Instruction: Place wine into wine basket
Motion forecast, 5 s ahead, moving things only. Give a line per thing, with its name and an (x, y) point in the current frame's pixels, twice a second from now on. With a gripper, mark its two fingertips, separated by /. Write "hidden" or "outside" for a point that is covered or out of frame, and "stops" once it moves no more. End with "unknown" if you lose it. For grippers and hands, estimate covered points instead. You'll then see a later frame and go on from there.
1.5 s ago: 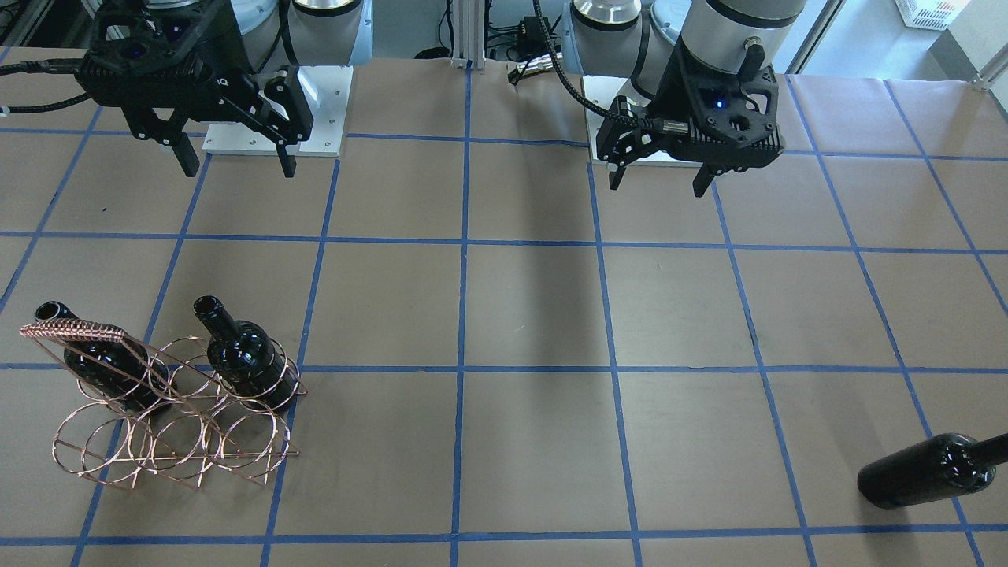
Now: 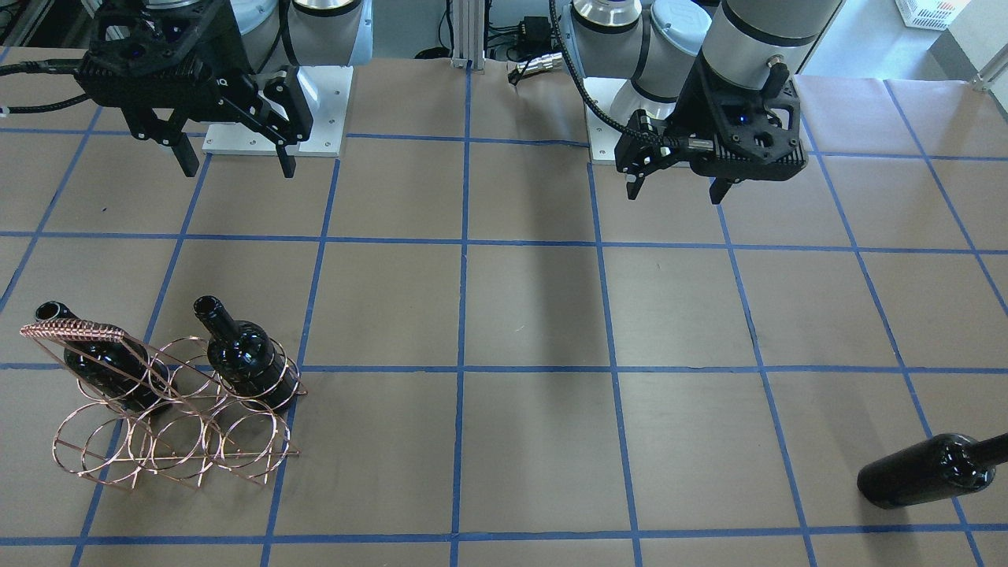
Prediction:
dark wine bottle: (932, 469) (932, 469) (932, 469) (932, 469) (932, 469) (932, 469) (932, 469) (932, 469) (931, 469) (921, 460) (866, 450)
robot's left gripper: (712, 198)/(636, 194) (812, 215)/(739, 220) (922, 270)/(847, 277) (1000, 333)/(925, 336) outside/(960, 371) outside/(965, 411) outside/(951, 439) (1006, 444)/(952, 445) (989, 449)/(966, 449) (987, 443)/(964, 443) (931, 430)/(908, 431)

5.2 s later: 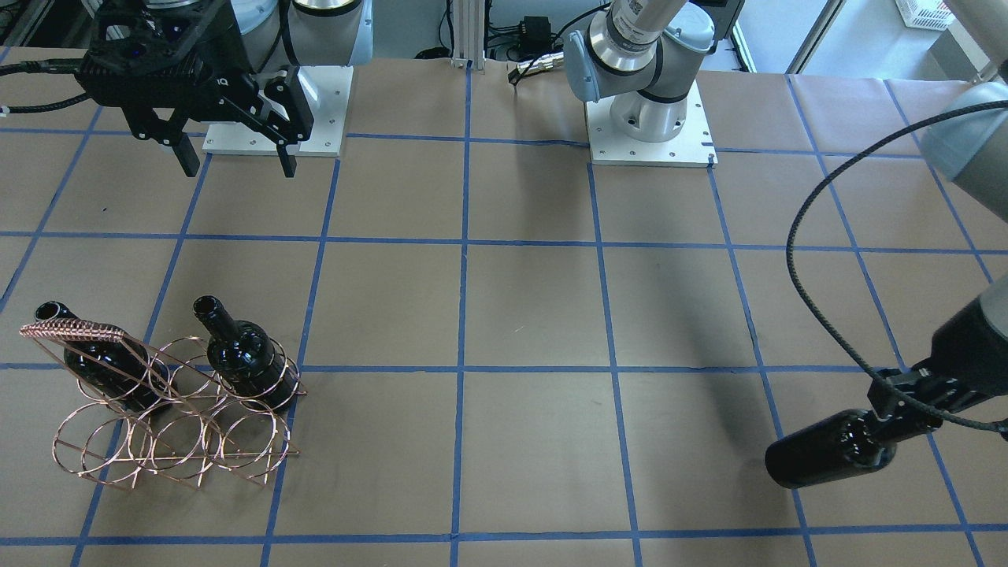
dark wine bottle: (839, 446) (737, 416) (634, 386) (575, 365) (565, 353) (555, 341) (549, 335) (545, 332) stops
robot's left gripper: (893, 423)/(870, 425) (774, 383)/(750, 386) (645, 343)/(620, 345) (587, 335)/(562, 335) (580, 318)/(556, 318) (571, 306)/(547, 306) (564, 302)/(541, 302) (558, 301)/(535, 300) (560, 299)/(533, 298) (581, 280)/(519, 278) (620, 208)/(542, 207)

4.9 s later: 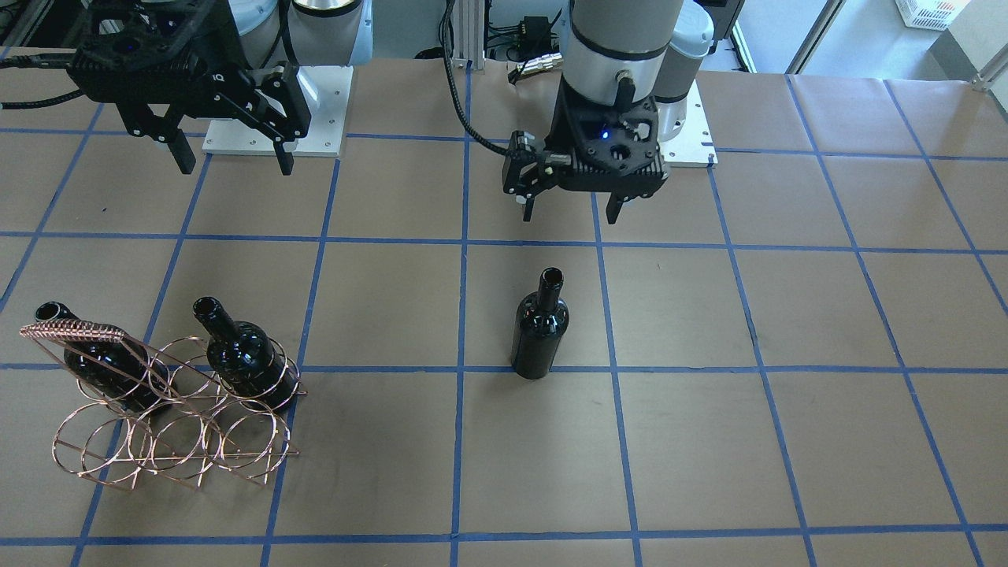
dark wine bottle: (540, 329) (540, 329) (540, 329) (540, 329) (540, 329) (540, 329) (539, 329) (538, 329) (520, 321) (401, 273) (268, 249)
robot's left gripper: (608, 220)/(532, 218) (727, 204)/(648, 206) (807, 194)/(732, 200) (857, 193)/(781, 195) (869, 190)/(795, 193) (863, 187)/(791, 191) stops
robot's right gripper: (286, 171)/(194, 168) (306, 204)/(212, 201) (421, 259)/(334, 254) (539, 259)/(463, 255) (580, 275)/(510, 274) (576, 296)/(510, 295) (563, 300)/(520, 300) (554, 301)/(531, 301) (535, 286)/(510, 286) (417, 232)/(389, 232) (249, 201)/(217, 201)

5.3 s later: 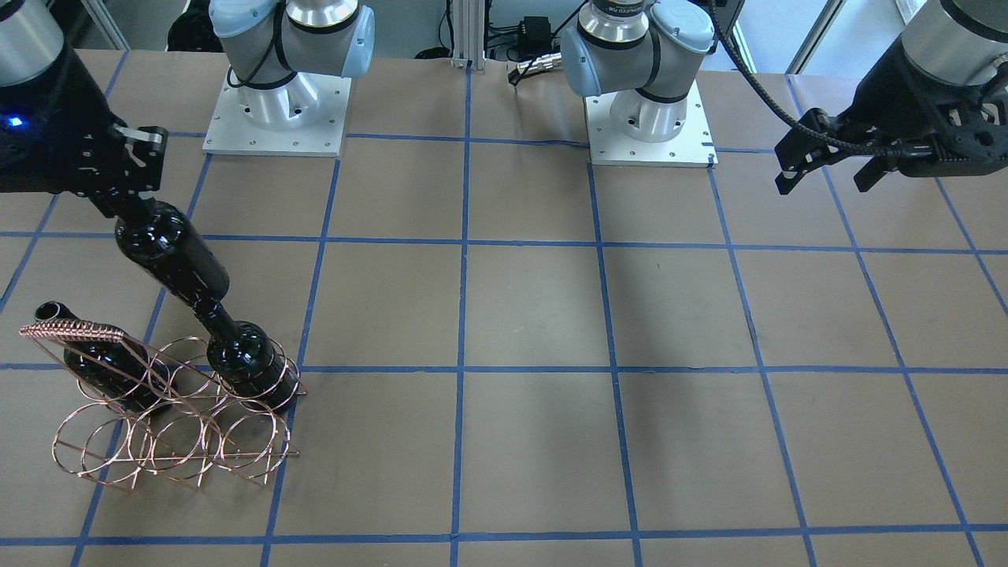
dark wine bottle: (169, 250) (145, 281) (132, 311) (140, 336) (149, 345) (159, 354) (165, 354) stops
robot's left gripper: (854, 186)/(782, 189) (854, 186)/(782, 188) (855, 185)/(783, 188) (852, 186)/(780, 188) (850, 187)/(778, 189) (843, 184)/(769, 184) (829, 184)/(755, 185) (776, 189)/(699, 192) (759, 185)/(681, 186) stops
robot's right gripper: (153, 203)/(119, 204) (101, 233)/(66, 233) (98, 274)/(63, 275) (102, 306)/(68, 308) (116, 318)/(82, 321) (133, 335)/(101, 338) (147, 342)/(117, 345) (157, 323)/(83, 331) (153, 226)/(51, 232) (158, 175)/(54, 180) (272, 193)/(176, 196)

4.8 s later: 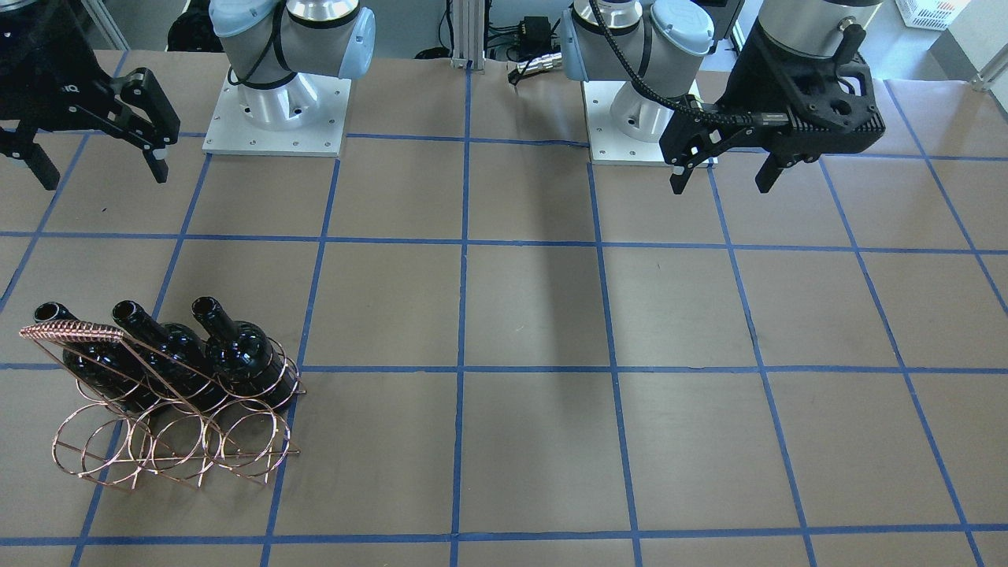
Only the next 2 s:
robot's right gripper: (214, 179)/(114, 182) (290, 195)/(197, 197) (294, 169)/(206, 162) stops

